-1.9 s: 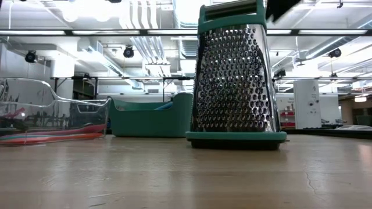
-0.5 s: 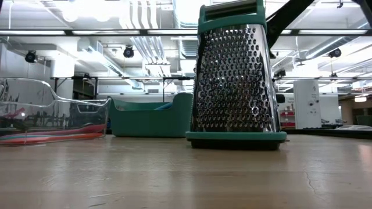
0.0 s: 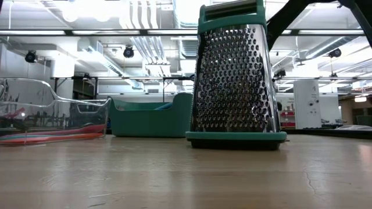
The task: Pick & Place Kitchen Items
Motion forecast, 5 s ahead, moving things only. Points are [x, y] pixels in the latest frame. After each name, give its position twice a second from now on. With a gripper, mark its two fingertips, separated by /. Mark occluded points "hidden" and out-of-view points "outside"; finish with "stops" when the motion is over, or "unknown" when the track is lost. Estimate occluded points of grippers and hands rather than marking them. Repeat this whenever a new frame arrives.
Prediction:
red plastic utensil: hidden [257, 136] [241, 91] [225, 46] [209, 1] hidden hidden hidden hidden hidden [57, 88]
robot's left gripper: outside outside outside outside outside outside outside outside outside outside [46, 68]/[48, 67]
robot's right gripper: [246, 136]/[259, 134] [245, 138]/[251, 138] [248, 123]/[249, 123] [233, 55]/[233, 55] outside outside outside outside outside outside outside

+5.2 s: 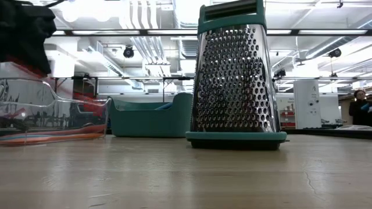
red plastic utensil: [57, 88] [39, 108] [32, 116] [32, 116] [32, 116] [32, 117] [31, 120] [30, 127] stops
robot's left gripper: [44, 76]/[47, 74] [82, 48]/[84, 41] outside outside outside outside outside stops
robot's right gripper: outside outside outside outside [284, 9]/[284, 10] [300, 20]/[300, 20] [296, 49]/[296, 49] [297, 58]/[297, 58] stops

